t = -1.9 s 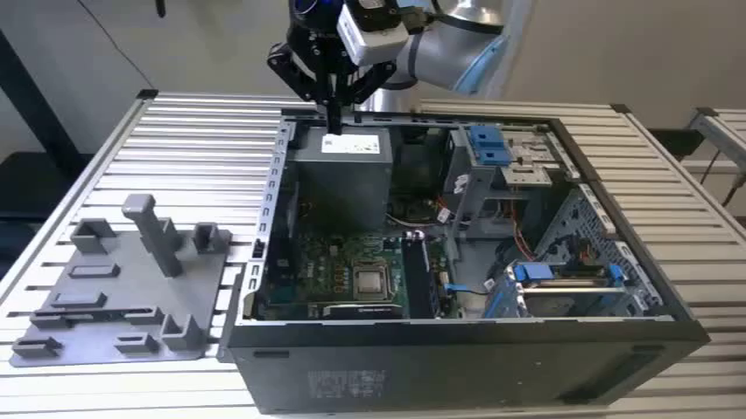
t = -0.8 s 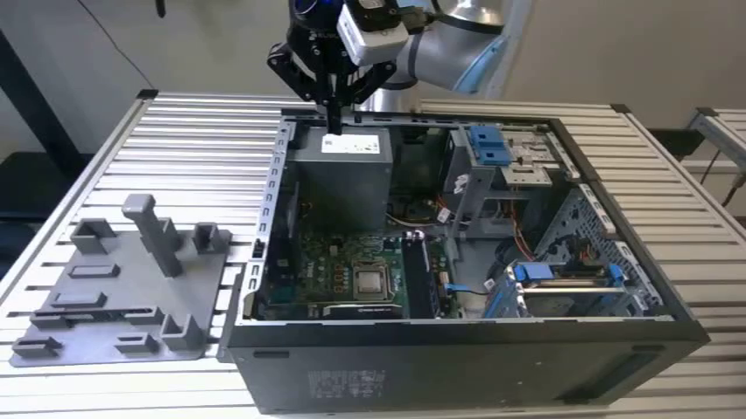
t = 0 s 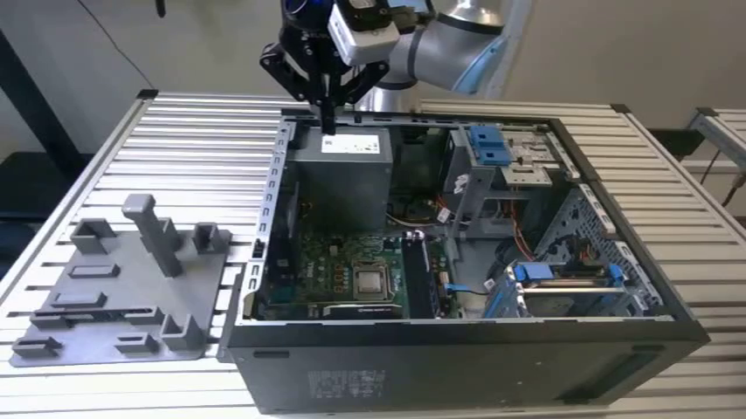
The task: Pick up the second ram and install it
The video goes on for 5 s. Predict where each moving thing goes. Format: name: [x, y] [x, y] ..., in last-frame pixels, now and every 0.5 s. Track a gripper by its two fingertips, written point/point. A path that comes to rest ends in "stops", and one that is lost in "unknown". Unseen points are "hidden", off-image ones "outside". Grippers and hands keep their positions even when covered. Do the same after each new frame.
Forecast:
gripper: [330, 130]/[329, 130] [325, 130]/[325, 130] [320, 130]/[320, 130] [314, 130]/[314, 130] [306, 130]/[305, 130] [293, 130]/[293, 130] [281, 130]/[281, 130] [269, 130]/[269, 130] [260, 129]/[260, 129] [253, 129]/[253, 129] [246, 129]/[246, 129]

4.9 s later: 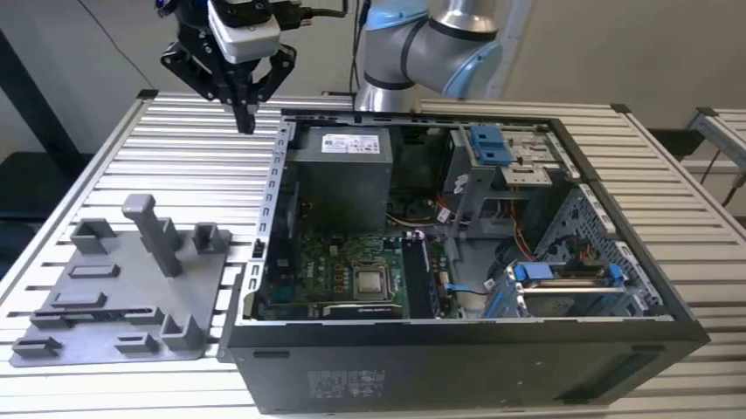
gripper: [248, 129]/[247, 129] [243, 129]/[242, 129] [240, 129]/[239, 129] [236, 129]/[236, 129] [233, 129]/[233, 129] [230, 129]/[230, 129] [225, 129]/[225, 129] [218, 128]/[218, 128] [209, 128]/[208, 128] [198, 128]/[198, 128] [186, 128]/[185, 128]

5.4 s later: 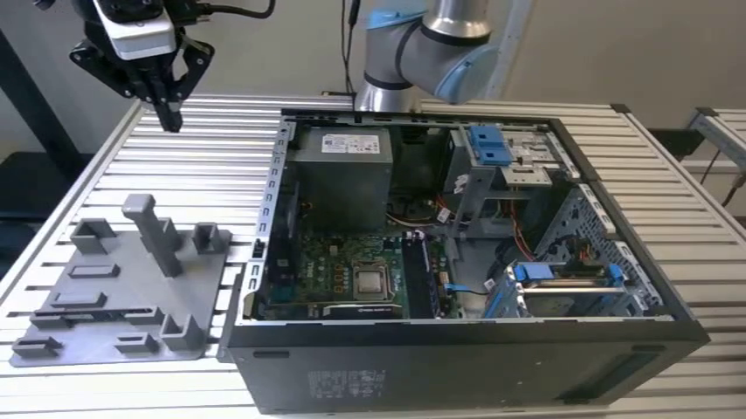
gripper: [174, 128]/[174, 128] [159, 128]/[159, 128] [145, 128]/[144, 128] [132, 128]/[131, 128] [119, 128]/[119, 128] [102, 129]/[102, 129] [89, 133]/[89, 133] [83, 142]/[83, 142] [74, 152]/[74, 152] [67, 162]/[67, 162] [56, 172]/[55, 172]

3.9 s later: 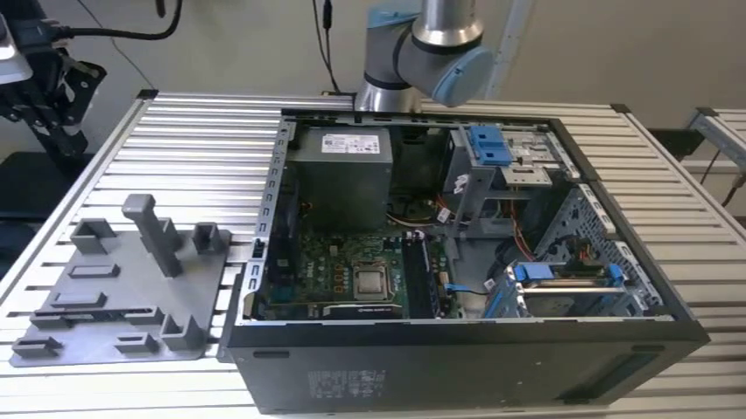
gripper: [76, 150]/[75, 150] [69, 160]/[68, 160] [58, 171]/[57, 171] [49, 180]/[48, 180] [44, 190]/[43, 190] [38, 202]/[37, 202] [35, 208]/[34, 208] stops

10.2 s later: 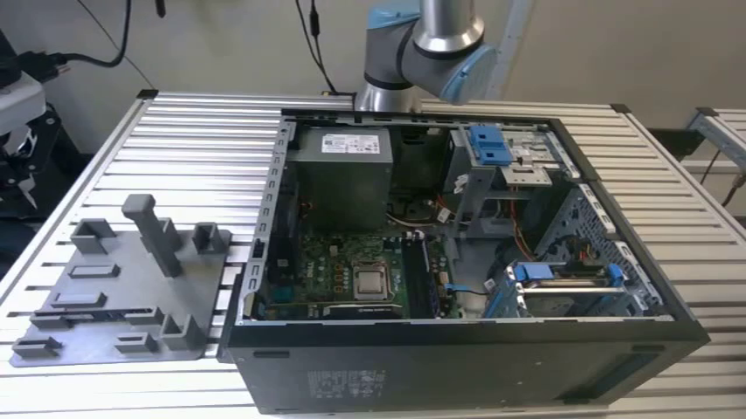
gripper: [27, 213]/[26, 213] [28, 214]/[28, 214] [29, 215]/[28, 215] [29, 217]/[29, 217] [30, 218]/[29, 219] [30, 220]/[29, 221] [32, 223]/[31, 223] [34, 226]/[34, 226] [37, 228]/[36, 228] stops

